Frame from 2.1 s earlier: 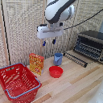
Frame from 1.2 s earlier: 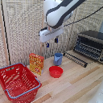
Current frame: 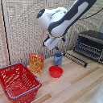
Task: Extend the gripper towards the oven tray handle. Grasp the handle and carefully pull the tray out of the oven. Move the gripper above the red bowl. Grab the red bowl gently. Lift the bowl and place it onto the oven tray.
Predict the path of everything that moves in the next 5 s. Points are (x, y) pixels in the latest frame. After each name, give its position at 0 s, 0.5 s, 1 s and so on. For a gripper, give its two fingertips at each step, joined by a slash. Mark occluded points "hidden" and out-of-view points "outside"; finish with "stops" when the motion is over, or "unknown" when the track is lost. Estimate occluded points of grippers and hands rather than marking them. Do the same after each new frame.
gripper: (65, 41)/(59, 48) (70, 41)/(65, 48) (71, 42)/(67, 49) (69, 43)/(65, 50) (76, 43)/(71, 49) (86, 44)/(81, 50) (92, 45)/(87, 51) (95, 47)/(89, 53) (93, 49)/(90, 52) (92, 49)/(92, 49) (92, 49)/(92, 49)

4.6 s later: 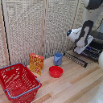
dark metal oven tray: (94, 45) (93, 45) (92, 46) (92, 46) (91, 46) (90, 46) (88, 47) (87, 47) stops
gripper: (92, 49)/(92, 49) (91, 49)/(91, 50) (89, 50)/(89, 50) (88, 50)/(88, 51) (88, 49)/(87, 49) (87, 50)/(86, 50) (83, 51)/(83, 51) (80, 51)/(78, 54) (78, 41)/(74, 47) (76, 34)/(71, 41) (72, 33)/(67, 40)

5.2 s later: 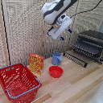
red bowl: (56, 72) (56, 72) (56, 72) (56, 72) (56, 72) (56, 72) (56, 72) (58, 72) (57, 71) (55, 67) (53, 60)
gripper: (71, 33)/(65, 40) (69, 34)/(61, 38) (71, 38)/(61, 41) (73, 50)/(63, 52) (72, 62)/(62, 63) (71, 72)/(62, 72) (72, 73)/(63, 74) (68, 73)/(66, 73) (66, 71)/(65, 71) (64, 66)/(63, 66) (61, 59)/(60, 59)

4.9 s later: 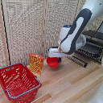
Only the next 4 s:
red bowl: (53, 62) (52, 51) (56, 42) (62, 36) (70, 36) (77, 36) (83, 38) (85, 41) (85, 43)
gripper: (61, 61)/(61, 61) (60, 51)/(59, 51) (63, 41)/(63, 41) (70, 36)/(70, 36) (78, 37)/(77, 37) (86, 38)/(85, 38) (92, 40)/(92, 40) (92, 43)/(92, 43) (94, 45)/(94, 45)

